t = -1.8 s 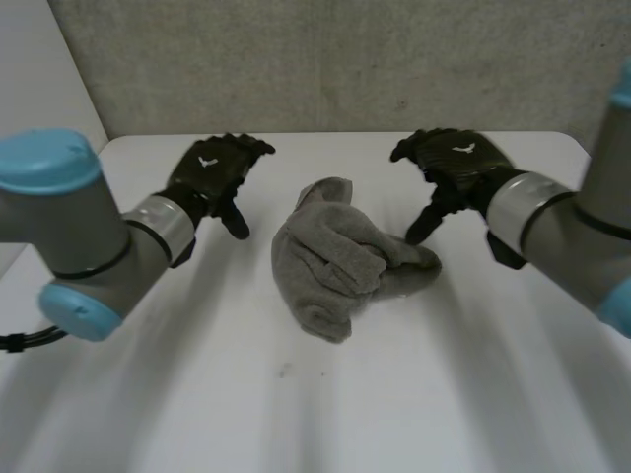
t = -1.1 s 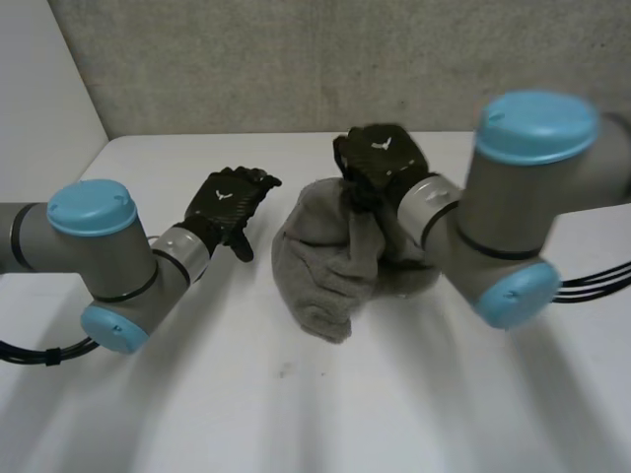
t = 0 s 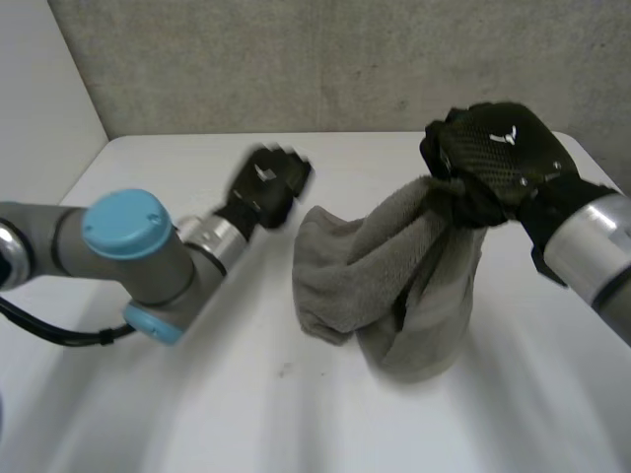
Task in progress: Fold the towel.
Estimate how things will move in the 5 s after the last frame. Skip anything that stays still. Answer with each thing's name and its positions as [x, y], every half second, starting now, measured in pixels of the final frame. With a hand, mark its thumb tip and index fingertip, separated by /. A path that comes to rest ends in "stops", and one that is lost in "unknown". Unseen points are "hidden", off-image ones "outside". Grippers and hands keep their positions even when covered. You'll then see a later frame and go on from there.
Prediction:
gray towel: [396, 281] [383, 270] [375, 276] [333, 266] [313, 274] [321, 296] [327, 268] [330, 297] [333, 132] [317, 234] [317, 275]
left robot hand: [285, 215]/[312, 172] [309, 238]/[336, 183] [342, 259]/[358, 207] [280, 181]/[296, 147] [247, 204]/[263, 178] [252, 312]/[267, 286] [224, 254]/[236, 226] [248, 288]/[262, 263] [209, 84]/[216, 59] [252, 279]/[266, 256] [233, 307]/[255, 277]
right robot hand: [453, 202]/[436, 175] [423, 188]/[417, 161] [397, 194]/[400, 167] [407, 171]/[412, 148] [403, 210]/[396, 167] [348, 303]/[321, 246] [362, 204]/[361, 176] [407, 281]/[394, 253] [445, 80]/[435, 58] [435, 274]/[416, 244] [466, 316]/[452, 282]

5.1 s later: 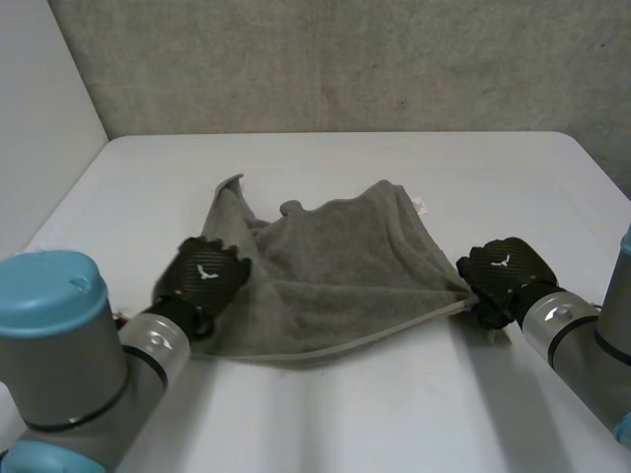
gray towel: [317, 276] [317, 276] [317, 276] [325, 276] [337, 276] [349, 276] [343, 266] [333, 254] [323, 241] [321, 238] [319, 234]
left robot hand: [225, 299]/[248, 266] [176, 337]/[208, 289] [159, 352]/[194, 299] [155, 324]/[185, 276] [144, 276]/[168, 238] [132, 229]/[150, 199] [128, 227]/[143, 199] [126, 237]/[139, 209] [124, 246]/[134, 219] stops
right robot hand: [474, 310]/[462, 276] [474, 311]/[463, 278] [475, 313]/[463, 280] [479, 291]/[466, 259] [484, 253]/[471, 223] [490, 215]/[476, 187] [478, 233]/[467, 202] [462, 265]/[455, 229] [446, 298]/[443, 256] [463, 292]/[461, 257] [481, 286]/[479, 258]

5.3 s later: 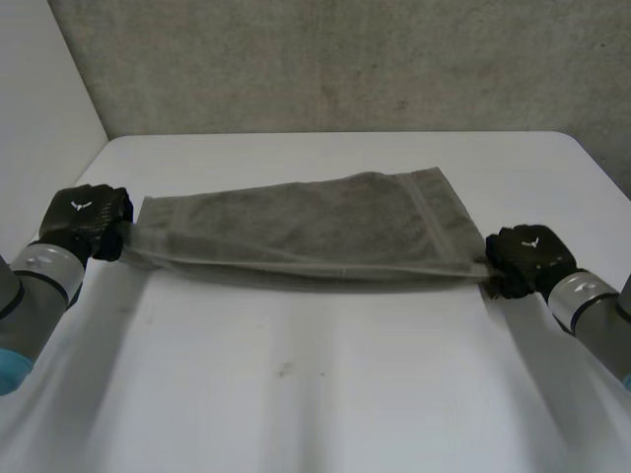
gray towel: [317, 232] [327, 255] [341, 286] [338, 279] [335, 273] [335, 271] [337, 272] [341, 276] [345, 282] [343, 284] [335, 283]
left robot hand: [119, 247]/[130, 221] [122, 264]/[135, 235] [125, 283]/[140, 253] [130, 265]/[146, 211] [134, 247]/[151, 168] [143, 257]/[163, 168] [154, 285]/[178, 196] [162, 287]/[187, 196] [170, 283]/[193, 188] [180, 286]/[202, 189] [191, 295]/[211, 196]
right robot hand: [491, 283]/[490, 259] [505, 259]/[498, 233] [519, 254]/[496, 225] [514, 234]/[497, 185] [510, 213]/[498, 146] [516, 232]/[506, 174] [529, 278]/[519, 247] [436, 296]/[424, 272] [316, 309]/[302, 285] [269, 312]/[254, 290] [271, 311]/[255, 289]

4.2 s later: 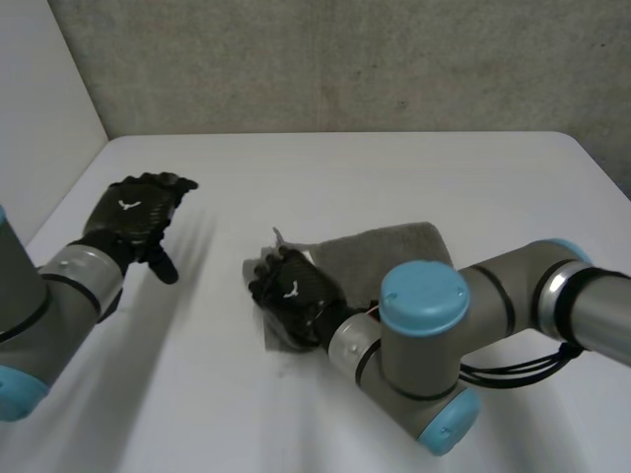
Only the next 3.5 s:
gray towel: [347, 284] [340, 283] [332, 283] [328, 288] [325, 297] [323, 304] stops
left robot hand: [174, 281]/[196, 185] [184, 290]/[206, 192] [195, 299]/[215, 198] [218, 302]/[237, 203] [249, 301]/[266, 206] [266, 290]/[281, 194] [223, 240]/[237, 125] [181, 190]/[193, 56]
right robot hand: [268, 313]/[253, 291] [270, 312]/[255, 290] [272, 310]/[256, 289] [296, 308]/[277, 273] [334, 305]/[310, 247] [373, 291]/[349, 212] [417, 233]/[407, 140] [461, 175]/[465, 68]

